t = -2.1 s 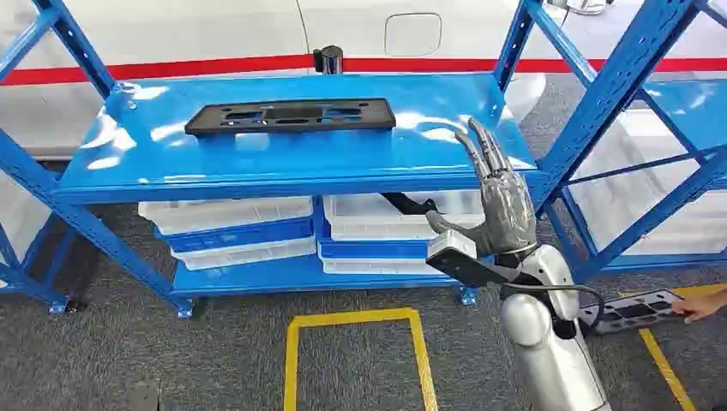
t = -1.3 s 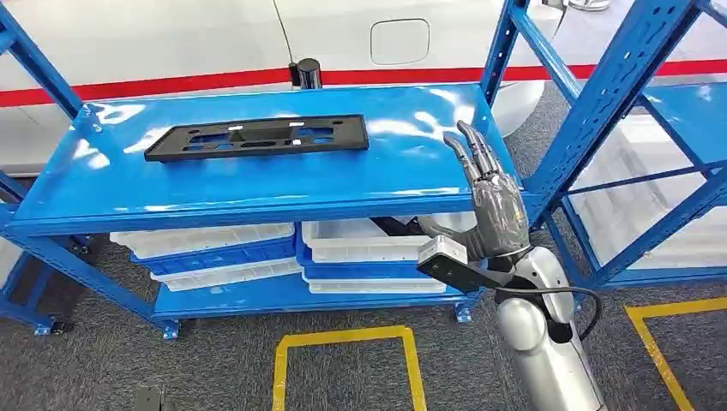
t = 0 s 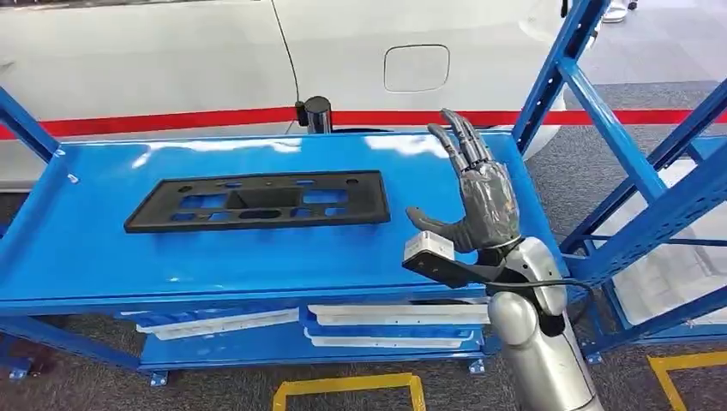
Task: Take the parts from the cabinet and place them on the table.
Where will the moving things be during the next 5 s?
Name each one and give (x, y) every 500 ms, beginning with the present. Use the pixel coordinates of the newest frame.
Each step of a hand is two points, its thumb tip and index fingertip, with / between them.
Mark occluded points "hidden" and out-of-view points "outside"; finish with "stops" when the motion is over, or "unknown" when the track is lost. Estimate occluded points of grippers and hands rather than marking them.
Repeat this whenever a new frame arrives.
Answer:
right robot hand: (408, 210)/(429, 126) (406, 223)/(424, 137) (363, 252)/(362, 171) (316, 282)/(300, 202) (301, 279)/(283, 199) (250, 253)/(221, 182) (268, 242)/(250, 182) (299, 247)/(287, 187) (317, 233)/(307, 192) (333, 220)/(325, 194) (337, 211)/(330, 186)

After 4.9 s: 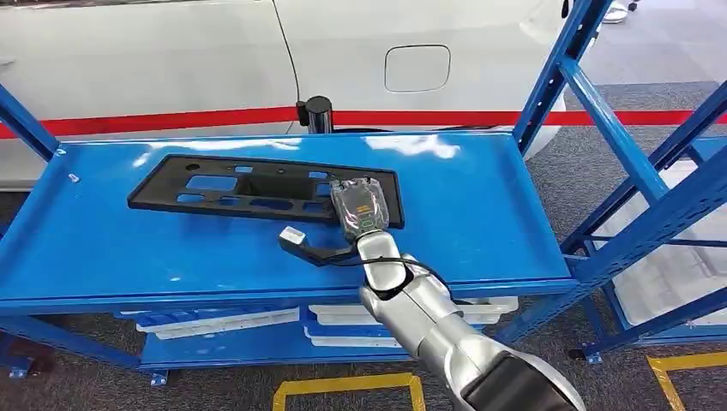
black license plate holder: (270, 191) (262, 190) (284, 120) (289, 95) (294, 70) (298, 55) (301, 71) (252, 75) (223, 66) (216, 77) (222, 82)
right robot hand: (337, 212)/(331, 187) (334, 208)/(326, 183) (376, 158)/(369, 135) (405, 136)/(399, 112) (434, 115)/(429, 88) (452, 103)/(448, 75) (452, 110)/(446, 86) (399, 114)/(389, 97) (371, 107)/(360, 91) (365, 108)/(354, 91) (367, 118)/(358, 103)

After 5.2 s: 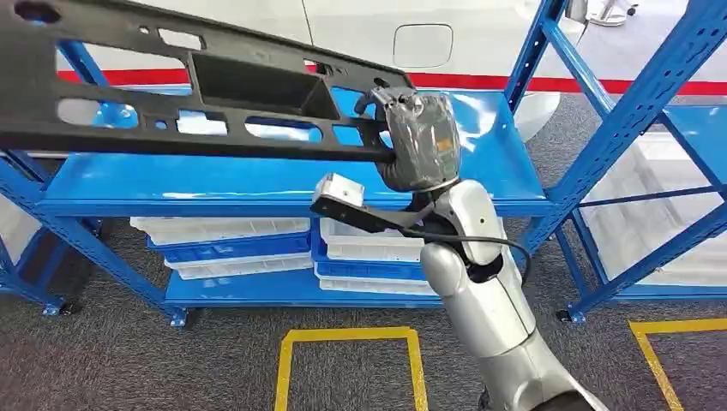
black license plate holder: (225, 84) (246, 104) (266, 119) (281, 120) (295, 120) (281, 123) (278, 133) (282, 140) (294, 128) (289, 95) (285, 85)
right robot hand: (368, 123)/(359, 108) (387, 155)/(376, 141) (406, 183)/(393, 168) (424, 189)/(411, 173) (442, 195)/(429, 177) (428, 188)/(414, 173) (429, 195)/(415, 179) (436, 201)/(422, 183) (445, 193)/(431, 176) (434, 169)/(420, 153) (431, 160)/(417, 144)

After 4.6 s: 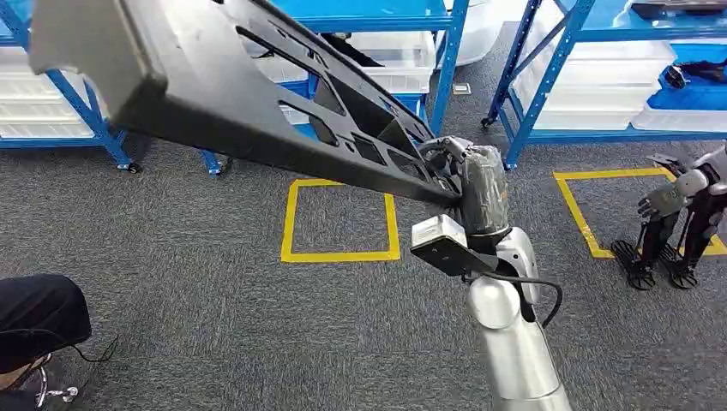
black license plate holder: (289, 89) (284, 84) (280, 80) (277, 80) (308, 101) (390, 143) (472, 185) (504, 185) (523, 176) (548, 165) (557, 165)
right robot hand: (433, 166)/(419, 150) (431, 158)/(416, 142) (427, 152)/(413, 136) (423, 151)/(410, 135) (440, 164)/(426, 147) (483, 198)/(470, 179) (525, 232)/(514, 210) (540, 251)/(528, 227) (548, 267)/(534, 241) (545, 271)/(532, 242) (552, 275)/(538, 247)

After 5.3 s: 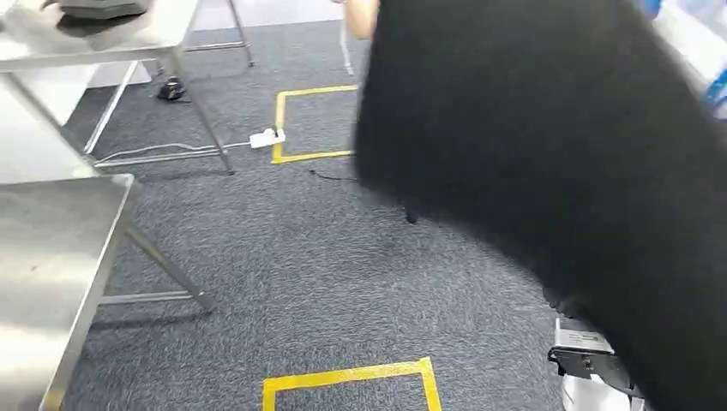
black license plate holder: (557, 165) (576, 165) (594, 165) (598, 167) (592, 170) (572, 184) (595, 169) (626, 173) (654, 182) (667, 172) (661, 156)
right robot hand: (559, 282)/(545, 253) (566, 284)/(553, 256) (573, 286)/(561, 258) (581, 286)/(570, 258) (589, 284)/(578, 256) (593, 284)/(582, 255) (594, 283)/(583, 255) (601, 285)/(592, 257) (632, 299)/(642, 277) (661, 285)/(678, 265) (679, 250)/(688, 227)

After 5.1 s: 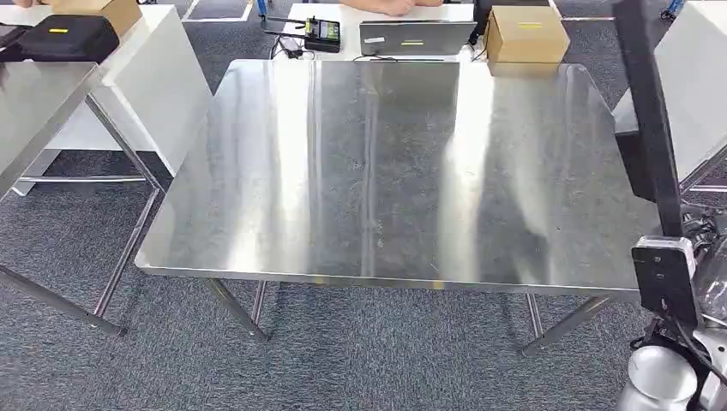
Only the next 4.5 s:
black license plate holder: (660, 153) (600, 123) (527, 122) (465, 151) (446, 157) (427, 165) (419, 171) (407, 160) (404, 180) (400, 191)
right robot hand: (683, 243)/(689, 219) (649, 193)/(656, 171) (590, 172)/(595, 150) (527, 187)/(528, 165) (506, 191)/(504, 168) (486, 191)/(487, 162) (477, 190)/(493, 149) (467, 185)/(479, 143) (466, 180)/(476, 137) (485, 186)/(494, 135)

